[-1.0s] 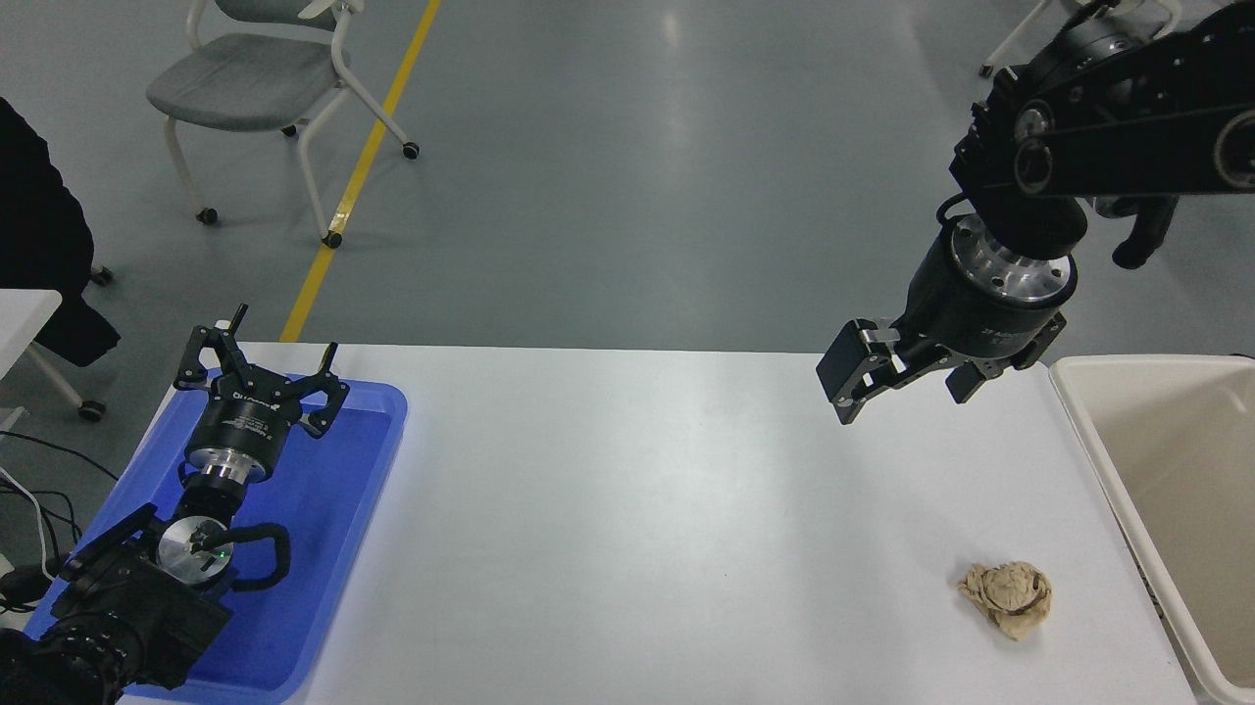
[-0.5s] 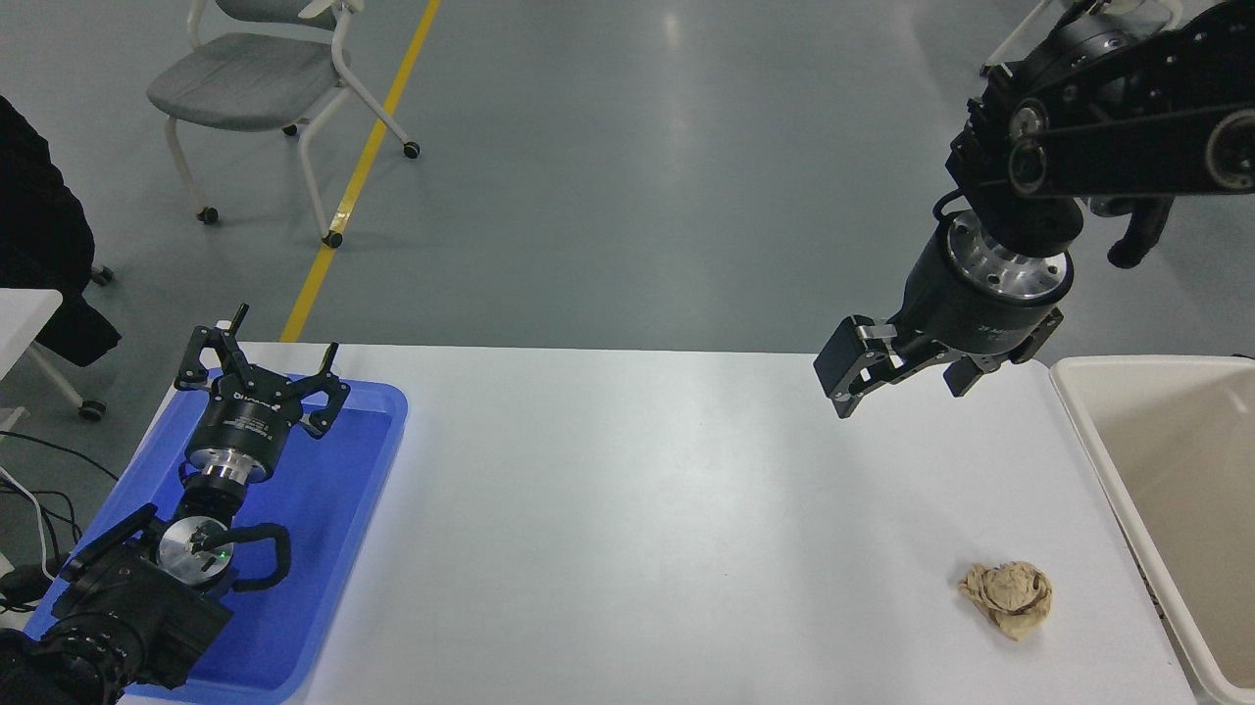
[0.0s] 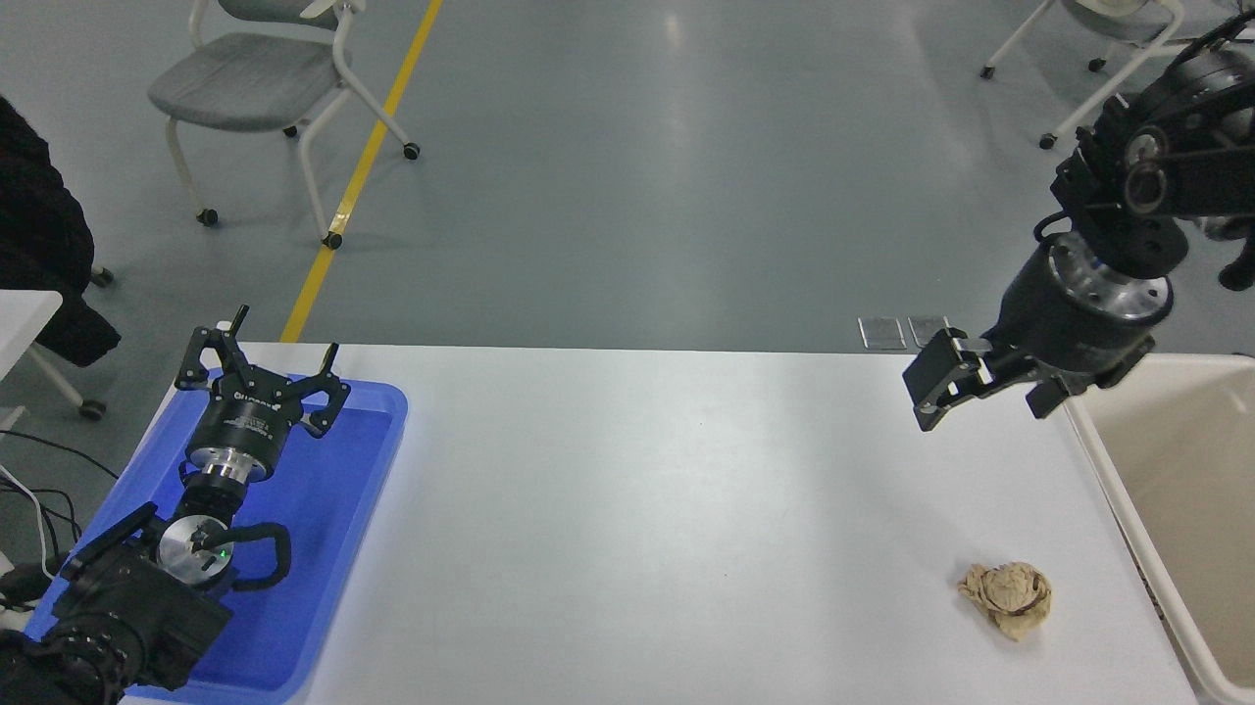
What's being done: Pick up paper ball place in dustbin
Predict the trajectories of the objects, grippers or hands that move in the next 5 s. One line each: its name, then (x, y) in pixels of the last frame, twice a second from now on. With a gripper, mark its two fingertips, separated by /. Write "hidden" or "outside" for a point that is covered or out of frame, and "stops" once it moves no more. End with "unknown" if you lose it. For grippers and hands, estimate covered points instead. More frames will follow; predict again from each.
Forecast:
crumpled brown paper ball: (1008, 597) (1008, 597) (1008, 597) (1007, 598) (1002, 601) (1049, 539) (1101, 408) (1157, 392) hidden hidden (1212, 517)
robot's right gripper: (919, 414)/(1023, 404) (1002, 511)/(1095, 503) (999, 557)/(1084, 551) (982, 586)/(1062, 584) (1006, 590)/(1006, 590) (1051, 528)/(1051, 528) (1112, 399)/(1112, 399) (1188, 369)/(1188, 369) outside outside (1210, 502)/outside

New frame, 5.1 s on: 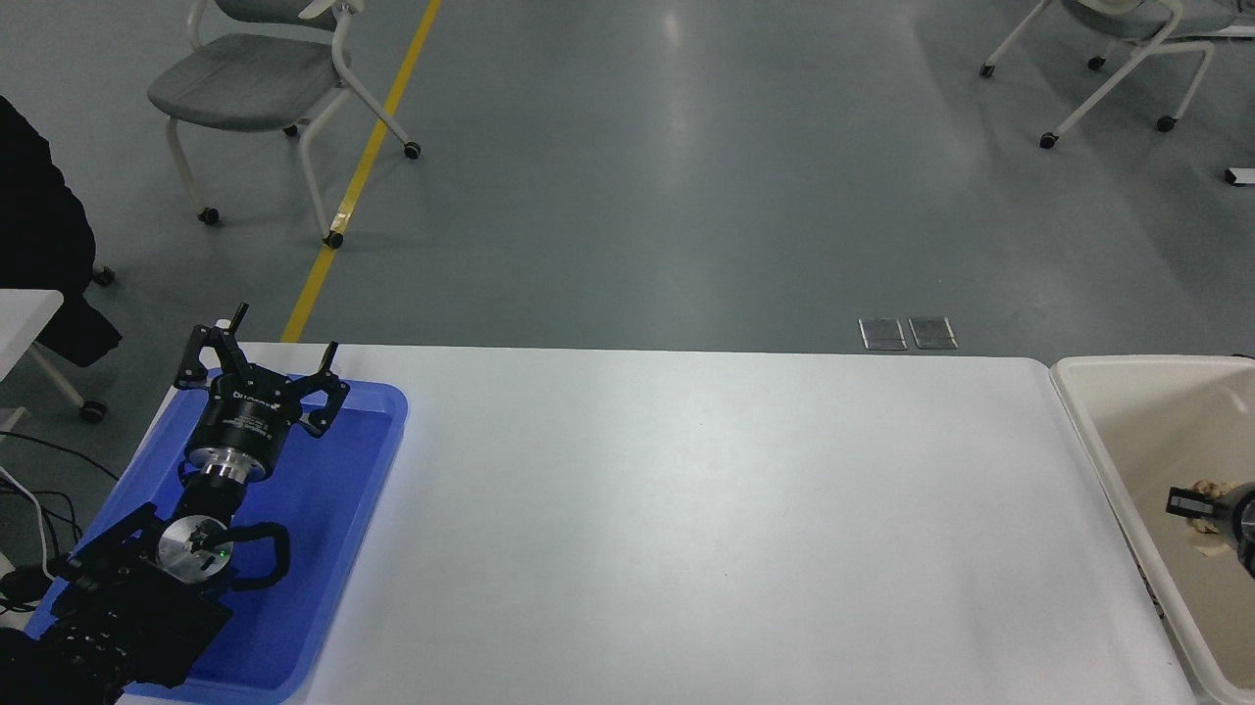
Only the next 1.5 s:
crumpled brown paper ball: (1212, 517) (1152, 554) hidden hidden
robot's right gripper: (1183, 497)/outside (1178, 488)/outside (1122, 388)/(1185, 442) (989, 273)/(952, 342)

